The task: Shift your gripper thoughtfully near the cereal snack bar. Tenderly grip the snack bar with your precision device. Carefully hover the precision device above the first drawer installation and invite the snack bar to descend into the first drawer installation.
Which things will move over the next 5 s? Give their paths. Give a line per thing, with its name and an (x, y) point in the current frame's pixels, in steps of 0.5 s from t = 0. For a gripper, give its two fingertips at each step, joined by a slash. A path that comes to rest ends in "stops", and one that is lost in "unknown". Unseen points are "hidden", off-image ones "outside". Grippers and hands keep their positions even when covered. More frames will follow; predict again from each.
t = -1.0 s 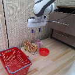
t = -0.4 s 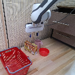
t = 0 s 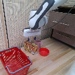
yellow cereal snack box: (31, 48) (31, 48) (31, 49) (30, 49) (30, 45) (31, 37) (31, 29) (34, 17) (38, 6) (44, 0) (49, 0)
gripper: (35, 39)/(29, 40) (34, 45)/(28, 46) (34, 47)/(28, 49) (33, 47)/(28, 48) (30, 46)/(29, 46) (31, 37)/(29, 38) (31, 28)/(29, 28) (33, 16)/(31, 17) (37, 4)/(35, 4) outside outside

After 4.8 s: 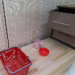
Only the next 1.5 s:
yellow cereal snack box: (49, 0) hidden (64, 0) (68, 0)

